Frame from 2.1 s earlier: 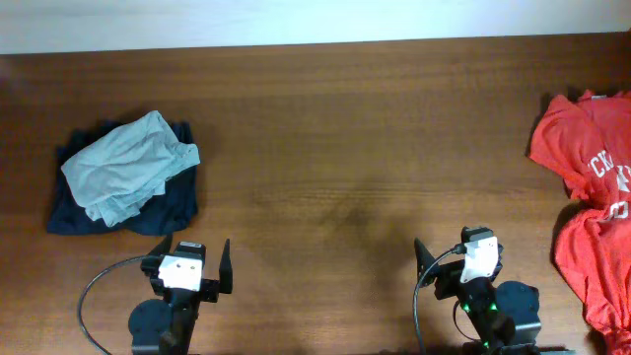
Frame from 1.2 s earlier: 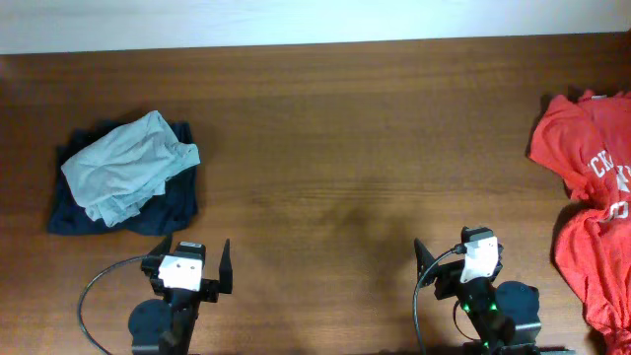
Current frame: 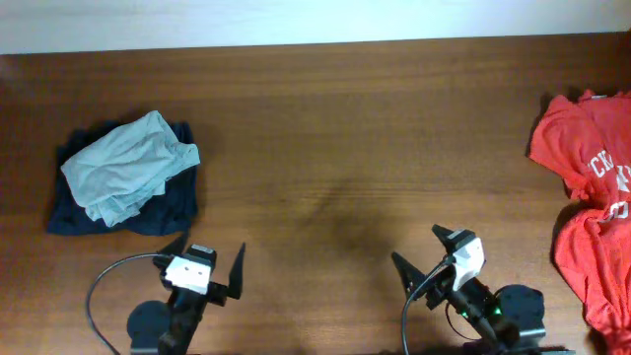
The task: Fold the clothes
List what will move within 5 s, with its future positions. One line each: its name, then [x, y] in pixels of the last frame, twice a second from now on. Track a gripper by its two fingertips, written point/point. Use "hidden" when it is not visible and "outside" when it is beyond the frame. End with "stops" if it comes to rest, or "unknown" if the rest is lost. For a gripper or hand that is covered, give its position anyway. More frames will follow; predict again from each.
red-orange T-shirt with white logo: [601, 197] [601, 197] [601, 197] [601, 197] [601, 197] [601, 197] [601, 197] [588, 190] [555, 171] [523, 151] [473, 143]
robot's left gripper: [190, 230]/[241, 245] [179, 209]/[238, 232] [183, 159]/[238, 168] [202, 187]/[248, 187] [202, 189]/[248, 189] [203, 189]/[249, 189] [203, 189]/[249, 189] [203, 188]/[249, 188] [203, 188]/[249, 188] [198, 182]/[246, 182] [172, 136]/[229, 140]
robot's right gripper: [395, 254]/[433, 228] [419, 230]/[464, 203] [421, 169]/[468, 166] [523, 185]/[562, 226] [616, 251]/[624, 306] outside [622, 337]/outside outside [624, 316]/[625, 317] [540, 120]/[540, 120] [380, 115]/[380, 115]

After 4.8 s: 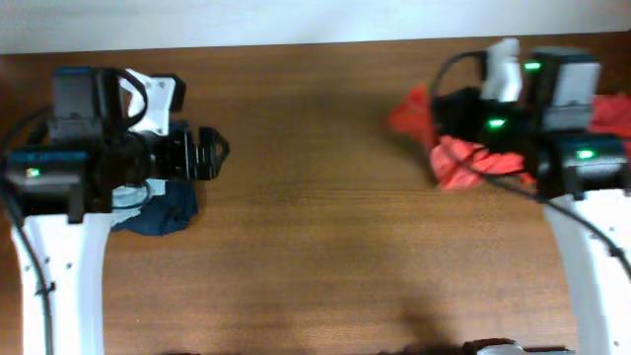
red-orange T-shirt with white logo: [503, 140] [429, 147] [392, 161] [390, 166] [395, 164] [394, 163] [391, 163] [388, 163] [372, 169] [303, 187] [259, 182]
robot's left gripper: [177, 143]/[232, 146] [197, 135]/[249, 150] [235, 109]/[282, 146] [269, 122]/[310, 166] [282, 128]/[318, 177] [272, 130]/[311, 189] [286, 127]/[319, 182] [306, 142]/[311, 152] [273, 111]/[273, 111] [203, 56]/[203, 56] [165, 5]/[165, 5]
robot's right gripper: [426, 106]/[426, 106] [356, 95]/[357, 94] [345, 96]/[345, 95] [357, 97]/[357, 97] [367, 80]/[367, 80] [375, 67]/[375, 67] [368, 62]/[368, 61] [363, 68]/[364, 68] [372, 91]/[373, 90] [383, 139]/[386, 138] [329, 197]/[345, 186]

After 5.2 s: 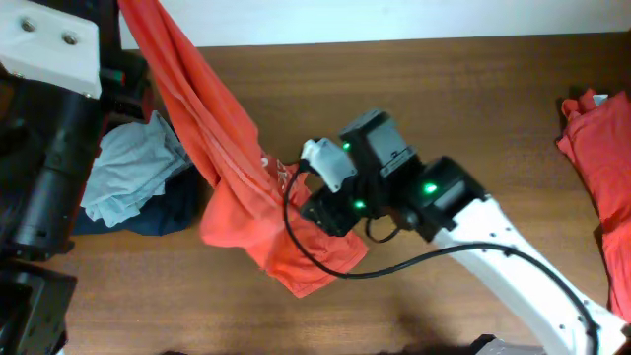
red-orange T-shirt with white logo: [246, 177] [222, 169] [200, 161] [187, 153] [187, 150] [193, 152] [235, 183] [279, 217] [301, 226] [323, 203] [328, 186]
robot's left gripper: outside outside outside outside outside outside [113, 9]/[113, 9] outside [10, 116]/[10, 116] [84, 39]/[84, 39] [58, 66]/[58, 66]
robot's right gripper: [301, 213]/[316, 199] [281, 226]/[292, 212] [267, 225]/[275, 209] [256, 233]/[261, 215] [253, 235]/[253, 226] [292, 206]/[293, 206] [560, 108]/[561, 108] outside outside outside outside

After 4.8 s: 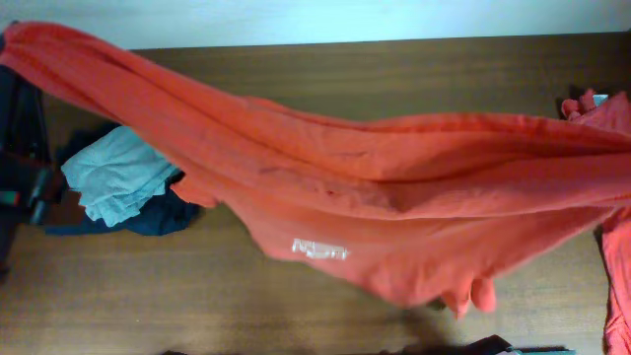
red-orange T-shirt with white logo: [330, 182] [326, 191] [321, 200] [336, 171] [340, 186] [340, 192] [340, 192] [340, 192] [340, 192] [354, 192] [376, 194]
robot's left gripper: [75, 48]/[75, 48] [19, 119]/[19, 119] [86, 4]/[86, 4] outside outside [118, 18]/[202, 28] [110, 120]/[191, 118] [209, 168]/[259, 166] [215, 186]/[264, 183] [216, 184]/[264, 181] [217, 179]/[265, 176]
robot's right gripper: outside outside [617, 106]/[618, 106] [496, 18]/[498, 18] [540, 35]/[576, 44] [552, 52]/[594, 64] [539, 117]/[585, 129] [451, 162]/[488, 174] [439, 135]/[459, 145] [453, 138]/[454, 139] [544, 187]/[544, 187]

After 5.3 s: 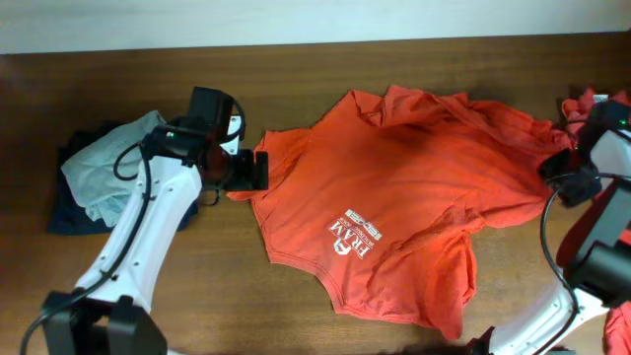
red-orange T-shirt with white logo: [396, 197] [393, 193] [389, 188] [384, 182] [367, 175] [363, 174] [363, 174] [363, 174] [363, 174] [352, 176] [337, 177]
robot's left gripper: [218, 178]/[265, 176] [235, 168]/[271, 174] [251, 154]/[251, 154] [233, 83]/[233, 83] [189, 51]/[232, 57] [212, 118]/[253, 119] [228, 152]/[271, 155] [259, 250]/[302, 244] [272, 251]/[302, 241] [262, 246]/[262, 246] [198, 204]/[199, 204]
robot's right gripper: [545, 179]/[563, 202] [570, 118]/[590, 151] [566, 118]/[586, 151] [527, 115]/[550, 144] [504, 123]/[531, 149] [502, 131]/[529, 156] [499, 142]/[528, 166] [499, 143]/[528, 167] [498, 145]/[528, 169] [498, 146]/[528, 170] [496, 139]/[532, 169]

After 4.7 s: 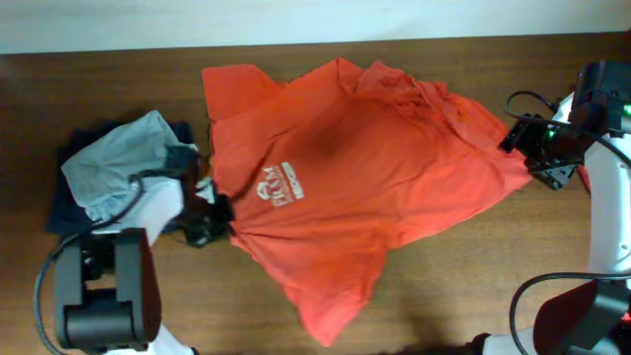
red-orange T-shirt with white logo: [345, 177] [332, 177] [332, 177] [332, 177] [330, 179] [325, 182] [320, 185] stops
robot's left gripper: [231, 232]/[231, 232] [192, 206]/[193, 206] [180, 219]/[201, 209] [241, 222]/[255, 222] [230, 285]/[262, 276] [245, 277]/[245, 276] [210, 281]/[210, 281] [199, 274]/[199, 274] stops
robot's right gripper: [498, 146]/[528, 170] [495, 134]/[532, 162] [464, 176]/[503, 198] [438, 184]/[474, 201] [433, 183]/[467, 199] [432, 186]/[467, 202] [448, 194]/[472, 207] [419, 197]/[445, 202] [446, 209]/[453, 210] [496, 199]/[502, 202] [456, 169]/[480, 179]

